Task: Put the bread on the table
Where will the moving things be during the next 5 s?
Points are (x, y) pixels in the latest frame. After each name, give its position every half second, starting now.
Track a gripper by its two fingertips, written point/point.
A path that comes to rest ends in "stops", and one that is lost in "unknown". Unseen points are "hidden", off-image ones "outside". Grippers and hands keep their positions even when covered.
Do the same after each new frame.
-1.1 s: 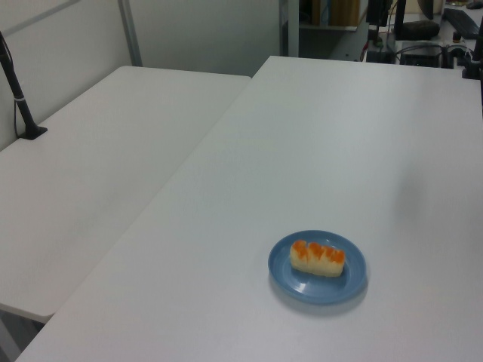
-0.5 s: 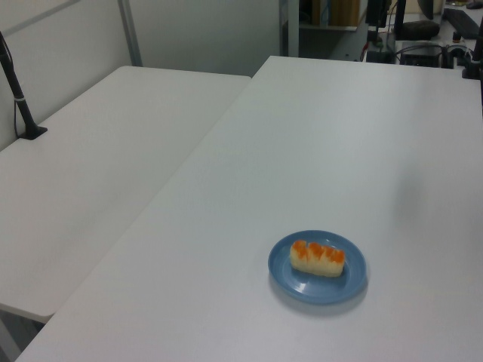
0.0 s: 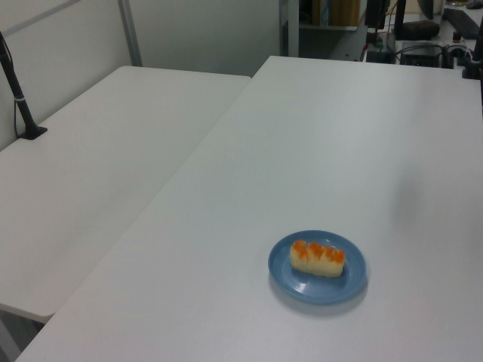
bread loaf with orange top: (318, 259) (318, 259) (318, 259) (318, 259) (318, 259) (318, 259) (318, 259) (311, 243) (300, 186) (310, 128) (334, 112)
gripper: (379, 30)/(371, 43) (376, 38)/(370, 53) (383, 51)/(385, 67) (368, 108)/(369, 127) (344, 185)/(339, 207) (332, 228)/(323, 253) (325, 248)/(316, 274) (316, 249)/(310, 267) (301, 178)/(293, 191) (311, 124)/(307, 135) (339, 110)/(337, 121)

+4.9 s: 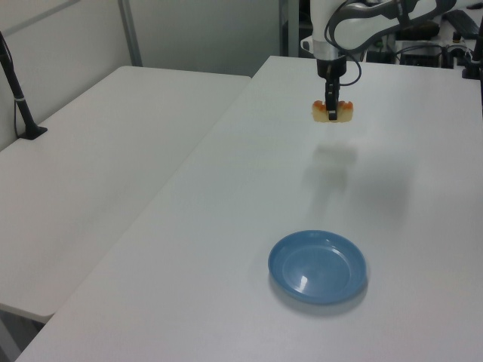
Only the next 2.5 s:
bread loaf with orange top: (332, 112) (341, 116) (344, 118) stops
gripper: (335, 109)/(333, 120) (344, 114)/(341, 124) (349, 105)/(344, 120) (352, 92)/(340, 108) (361, 60)/(345, 73) (381, 33)/(365, 44)

